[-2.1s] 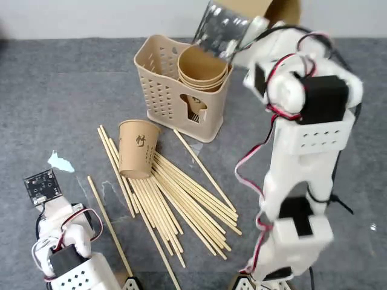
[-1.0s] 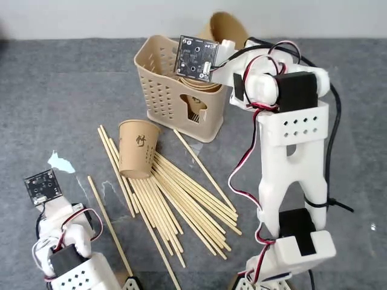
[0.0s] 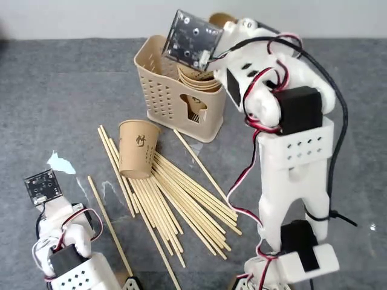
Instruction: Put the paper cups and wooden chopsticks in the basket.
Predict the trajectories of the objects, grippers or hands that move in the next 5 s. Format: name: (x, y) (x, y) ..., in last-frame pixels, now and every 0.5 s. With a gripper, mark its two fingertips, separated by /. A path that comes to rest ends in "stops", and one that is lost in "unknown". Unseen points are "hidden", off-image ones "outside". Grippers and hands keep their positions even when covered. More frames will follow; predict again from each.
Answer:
brown paper cup: (210, 46) (204, 62) hidden (201, 72) stops
brown paper cup: (138, 148) (138, 148) (138, 148) (138, 148) (137, 150) (130, 159) (128, 162) (127, 162) (123, 166) (117, 172) (116, 172)
wooden chopstick: (116, 172) (116, 172) (116, 172) (116, 172) (116, 172) (101, 180) (97, 182) stops
right gripper: (223, 57)/(249, 25) (189, 54)/(215, 27) (171, 74)/(197, 50) (145, 115)/(169, 97) (141, 132)/(161, 121) (142, 152)/(153, 134) (140, 158)/(149, 139) (137, 161)/(146, 142) (132, 170)/(138, 149) (125, 179)/(127, 156) (124, 176)/(126, 155)

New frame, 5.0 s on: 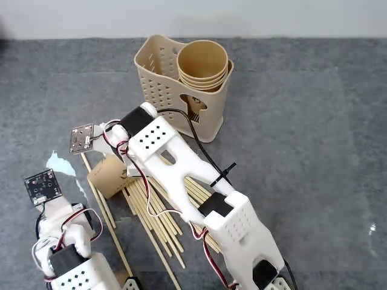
brown paper cup: (116, 172) (113, 165) (100, 142) (143, 93) (201, 39) (206, 36) (199, 50) (201, 68) stops
right gripper: (124, 176)/(126, 155) (123, 172)/(124, 163) (117, 148)/(118, 143) (166, 104)/(167, 96) (228, 57)/(230, 45) (244, 52)/(250, 26) (248, 58)/(258, 17) (238, 75)/(254, 39) (203, 121)/(223, 101) (179, 157)/(192, 146) (175, 163)/(184, 156)

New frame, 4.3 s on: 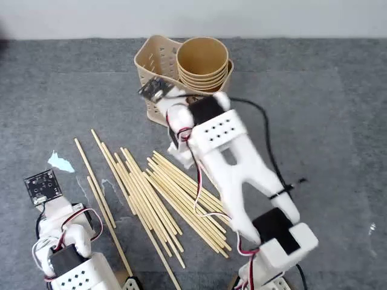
wooden chopstick: (195, 184) (195, 184) (194, 185) (190, 179) (172, 150) (137, 71) hidden hidden (162, 69) (157, 79) (155, 80)
wooden chopstick: (195, 188) (195, 188) (194, 188) (189, 182) (171, 153) (137, 75) hidden hidden (167, 86) hidden (167, 86)
right gripper: (180, 154)/(195, 143) (176, 161)/(187, 152) (172, 167)/(179, 161) (165, 163)/(168, 159) (147, 130)/(151, 126) (113, 55)/(119, 50) (118, 26)/(130, 21) (135, 12)/(152, 7) (156, 76)/(172, 65) (160, 137)/(172, 127) (163, 180)/(173, 171)

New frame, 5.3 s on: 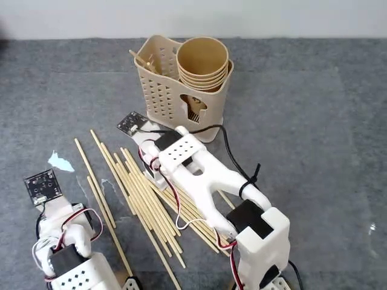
wooden chopstick: (192, 194) (192, 195) (192, 189) (176, 151) (141, 77) hidden hidden (171, 65) stops
wooden chopstick: (193, 199) (192, 199) (191, 192) (175, 154) (139, 80) hidden hidden (166, 66) stops
wooden chopstick: (190, 204) (200, 209) (202, 211) stops
right gripper: (166, 181)/(175, 173) (168, 178)/(173, 173) (167, 172)/(171, 168) (152, 130)/(156, 126) (122, 59)/(129, 54) (129, 9)/(137, 8) (138, 2)/(149, 0) (161, 59)/(175, 51) (175, 133)/(187, 124) (175, 168)/(186, 159) (174, 192)/(184, 182)

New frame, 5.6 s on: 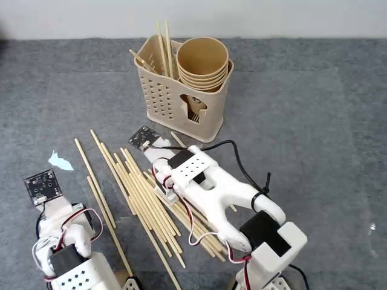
wooden chopstick: (201, 213) (198, 215) (200, 213) (200, 211) (185, 176) (168, 138) hidden hidden (158, 81) stops
wooden chopstick: (189, 210) (187, 211) (190, 208) (190, 206) (174, 169) (155, 128) hidden (147, 63) stops
right gripper: (170, 199)/(180, 189) (169, 199)/(177, 192) (172, 192)/(177, 187) (173, 191)/(177, 187) (157, 151)/(161, 147) (134, 85)/(140, 80) (131, 2)/(141, 0) (129, 0)/(145, 0) (149, 14)/(165, 11) (154, 64)/(167, 55) (152, 75)/(164, 66)

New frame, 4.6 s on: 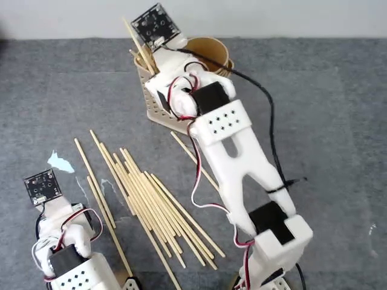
wooden chopstick: (148, 65) (146, 64) (144, 64) (142, 81) (142, 108) (139, 114) (135, 114) (132, 115) (130, 121) (129, 121) (127, 122)
right gripper: (154, 76)/(167, 66) (151, 75)/(163, 66) (149, 75)/(160, 67) (149, 87)/(160, 79) (152, 106)/(162, 98) (148, 113)/(158, 105) (143, 117)/(152, 110) (138, 121)/(147, 114) (136, 132)/(145, 125) (133, 157)/(142, 150) (131, 164)/(140, 158)

